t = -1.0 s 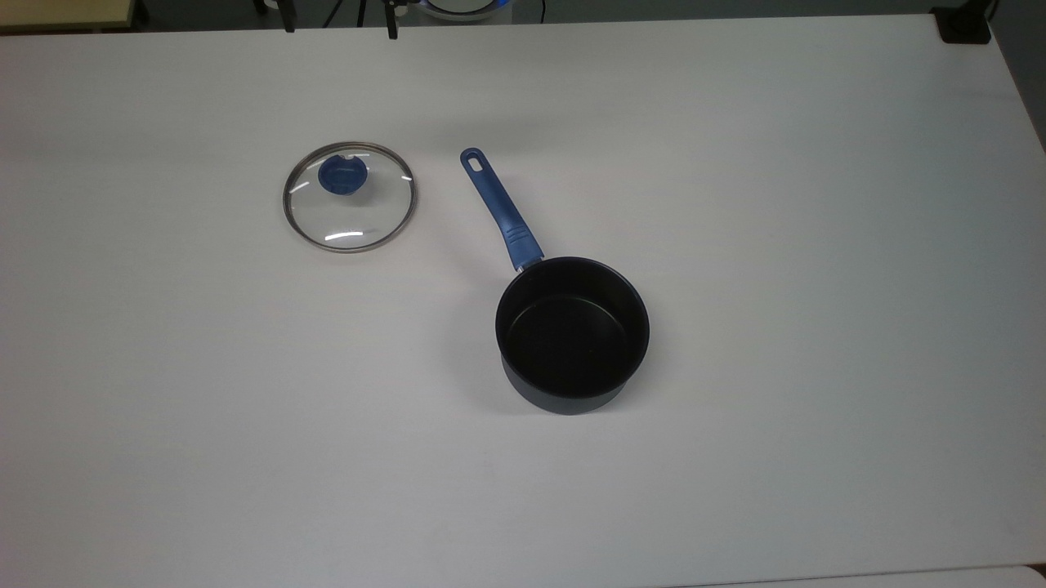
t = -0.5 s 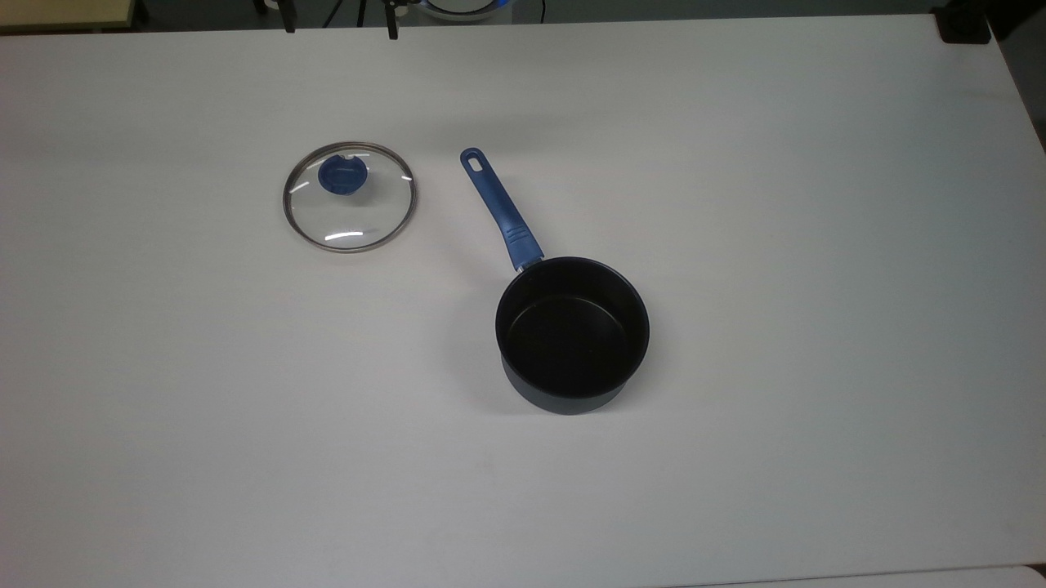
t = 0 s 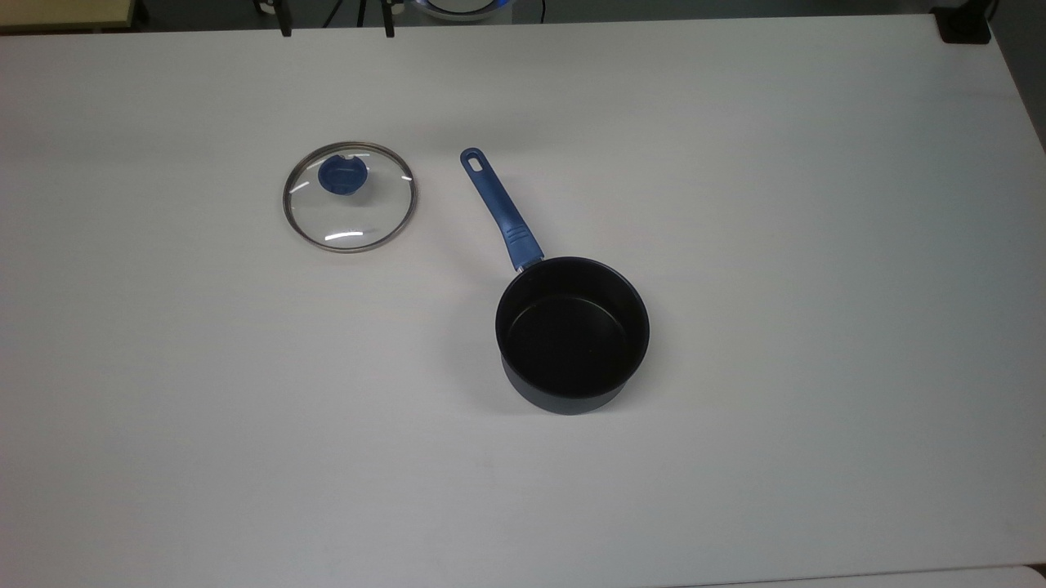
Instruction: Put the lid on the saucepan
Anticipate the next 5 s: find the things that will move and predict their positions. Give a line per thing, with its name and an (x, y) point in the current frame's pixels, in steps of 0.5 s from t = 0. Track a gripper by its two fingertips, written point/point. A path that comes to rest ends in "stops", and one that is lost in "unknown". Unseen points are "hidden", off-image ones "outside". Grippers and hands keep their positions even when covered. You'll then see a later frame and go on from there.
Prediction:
glass lid with blue knob: (350, 196) (350, 196) (350, 196) (350, 196) (352, 197) (356, 199) (354, 201) (344, 206) (425, 214) (487, 247) (544, 274)
gripper: (292, 31)/(386, 31) (274, 81)/(358, 80) (316, 144)/(384, 159) (311, 153)/(374, 169) (317, 165)/(380, 180) (330, 174)/(375, 185) (329, 175)/(374, 186) (316, 179)/(367, 190) (392, 179)/(451, 188) (451, 215)/(511, 220) (521, 248)/(579, 248)

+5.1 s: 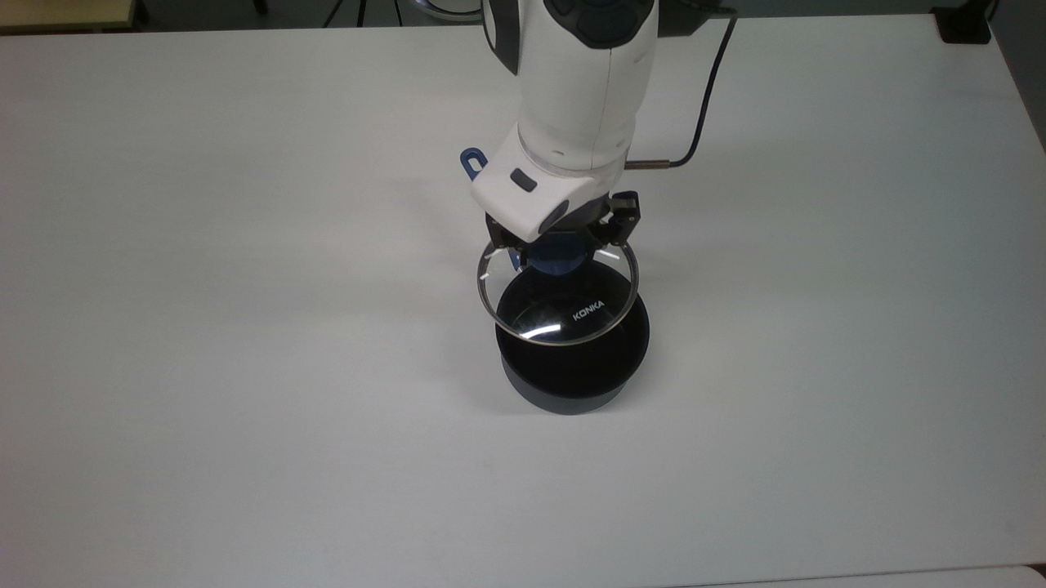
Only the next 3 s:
glass lid with blue knob: (557, 279) (577, 319) stops
gripper: (526, 256)/(584, 255) (548, 298)/(605, 297) (549, 302)/(606, 302) (548, 293)/(604, 293) (537, 292)/(615, 293) (526, 272)/(609, 277) (410, 80)/(499, 102)

